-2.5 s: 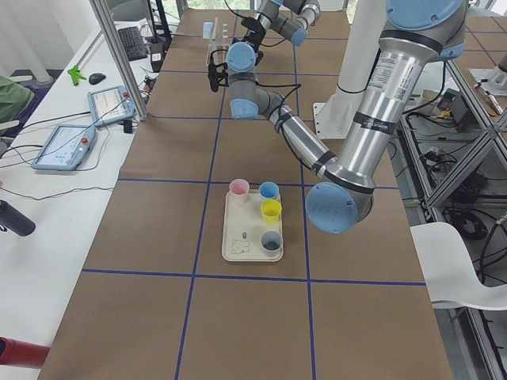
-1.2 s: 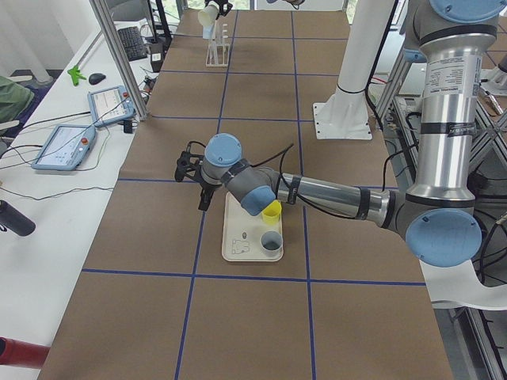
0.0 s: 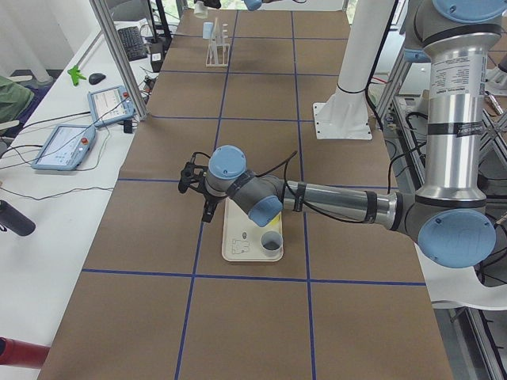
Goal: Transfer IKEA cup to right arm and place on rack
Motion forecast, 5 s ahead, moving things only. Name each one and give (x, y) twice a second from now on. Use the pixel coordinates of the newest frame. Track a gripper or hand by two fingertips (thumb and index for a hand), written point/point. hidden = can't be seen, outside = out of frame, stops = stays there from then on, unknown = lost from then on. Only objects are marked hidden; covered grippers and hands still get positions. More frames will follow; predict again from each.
white cup: (200, 9) (201, 14) (203, 19) (204, 24) (205, 28) (206, 32) (206, 34) stops
robot's left gripper: (206, 216)/(214, 191) (206, 215)/(214, 191) (206, 215)/(214, 190) (206, 215)/(214, 190) (206, 215)/(214, 190) (206, 215)/(214, 191) (205, 215)/(213, 190) (205, 214)/(213, 190) (206, 213)/(213, 189) (209, 208)/(216, 184) (218, 207)/(225, 185)
robot's right gripper: (207, 6)/(196, 3) (206, 10)/(196, 8) (208, 13)/(198, 12) (209, 17)/(199, 17) (210, 21)/(200, 21) (211, 22)/(200, 22) (211, 24)/(200, 25) (212, 24)/(198, 24) (207, 22)/(192, 20) (209, 22)/(194, 17) (217, 22)/(203, 13)

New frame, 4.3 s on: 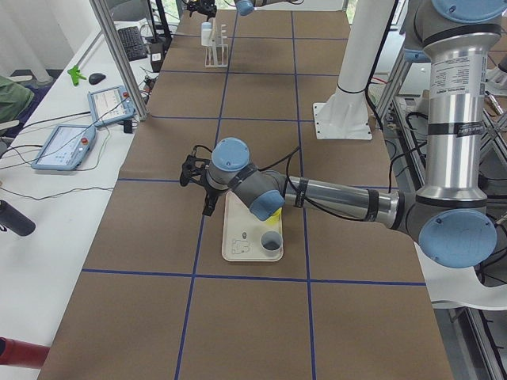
pink cup: hidden hidden hidden (239, 191) (239, 191) (239, 191) (239, 191) (236, 190) (230, 174) (221, 143) (221, 108)
robot's left gripper: (207, 209)/(214, 185) (215, 207)/(223, 184) (225, 204)/(231, 183) (233, 202)/(238, 183) (239, 200)/(242, 187) (240, 200)/(242, 190) (238, 198)/(239, 194) (237, 196)/(237, 195) (227, 188)/(227, 187) (224, 149)/(224, 149) (223, 108)/(223, 108)
robot's right gripper: (207, 21)/(192, 17) (215, 23)/(200, 14) (223, 28)/(211, 18) (231, 40)/(219, 32) (232, 42)/(220, 34) (232, 42)/(220, 34) (232, 43)/(220, 35) (232, 43)/(220, 35) (233, 47)/(221, 40) (235, 57)/(221, 50) (239, 65)/(225, 59)

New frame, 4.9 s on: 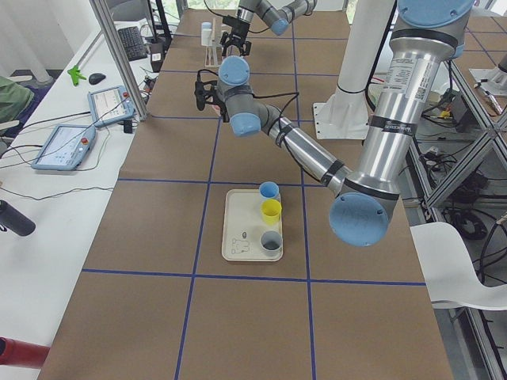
pink cup: (221, 108) hidden hidden hidden hidden hidden hidden hidden hidden hidden (226, 53)
robot's left gripper: (223, 113)/(223, 113) (233, 89)/(232, 88) (241, 79)/(241, 78) (244, 77)/(244, 77) (245, 77)/(245, 76) (243, 76)/(243, 76) (243, 76)/(243, 76) (243, 74)/(243, 73) (244, 78)/(242, 65) (237, 93)/(234, 70) (222, 128)/(222, 105)
robot's right gripper: (239, 64)/(224, 58) (245, 72)/(229, 65) (252, 78)/(236, 71) (254, 79)/(238, 72) (254, 79)/(237, 70) (254, 78)/(237, 69) (253, 77)/(236, 69) (249, 77)/(237, 70) (249, 77)/(237, 70) (245, 76)/(233, 69) (233, 67)/(223, 58)

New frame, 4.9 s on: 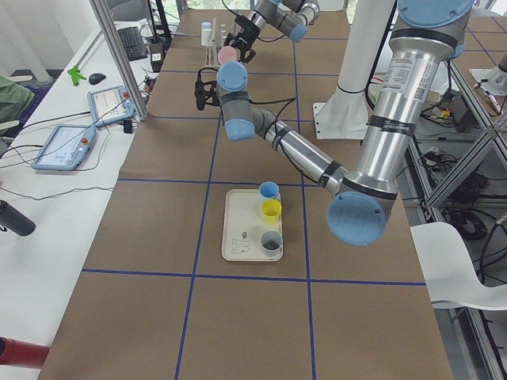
pink cup: (227, 55) (218, 40) (209, 26) (201, 13) (198, 13) (198, 16) (199, 21) (200, 25) (202, 30) (203, 34) (204, 37)
hand on the left: outside outside outside (14, 81)/(23, 84) (27, 87)/(36, 91) stops
hand on the right: outside outside outside (15, 81)/(19, 88) (26, 87)/(32, 94) stops
robot's left gripper: (225, 121)/(223, 98) (213, 170)/(217, 146) (209, 207)/(219, 184) (212, 212)/(222, 189) stops
robot's right gripper: (235, 69)/(224, 61) (222, 53)/(212, 44) (212, 33)/(202, 23) (207, 14)/(196, 7) (204, 9)/(193, 6) (204, 11)/(194, 9) (204, 17)/(194, 16) (206, 21)/(196, 21) (207, 24)/(197, 23) (208, 27)/(198, 27) (209, 29)/(199, 29)

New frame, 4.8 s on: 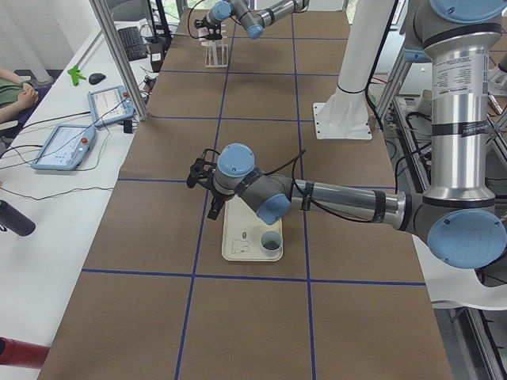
robot's left gripper: (213, 213)/(223, 190) (213, 213)/(222, 190) (212, 213)/(222, 189) (212, 210)/(222, 187) (212, 212)/(220, 188) (224, 230)/(231, 207) (251, 249)/(257, 226) (264, 256)/(270, 233) (267, 263)/(272, 244) (268, 258)/(271, 248) (269, 252)/(269, 251)
robot's right gripper: (209, 28)/(199, 28) (210, 29)/(198, 29) (209, 29)/(196, 28) (206, 24)/(192, 21) (210, 24)/(195, 14) (216, 28)/(204, 16) (228, 43)/(217, 34) (232, 47)/(221, 39) stops

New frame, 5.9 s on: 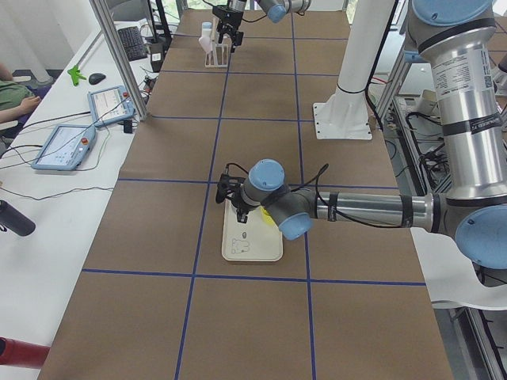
robot's left gripper: (240, 212)/(240, 211) (230, 159)/(229, 158) (224, 118)/(224, 117) (232, 95)/(232, 94) (238, 83)/(238, 82) (239, 82)/(238, 82) (239, 82)/(239, 82) (239, 81)/(239, 80) (238, 81)/(238, 80) (238, 81)/(238, 80) (238, 86)/(237, 73)
robot's right gripper: (232, 53)/(221, 45) (235, 66)/(223, 58) (243, 77)/(228, 70) (244, 86)/(229, 77) (246, 88)/(231, 78) (247, 87)/(231, 77) (246, 84)/(230, 73) (246, 84)/(230, 73) (247, 84)/(231, 72) (244, 83)/(232, 75) (243, 83)/(231, 74)

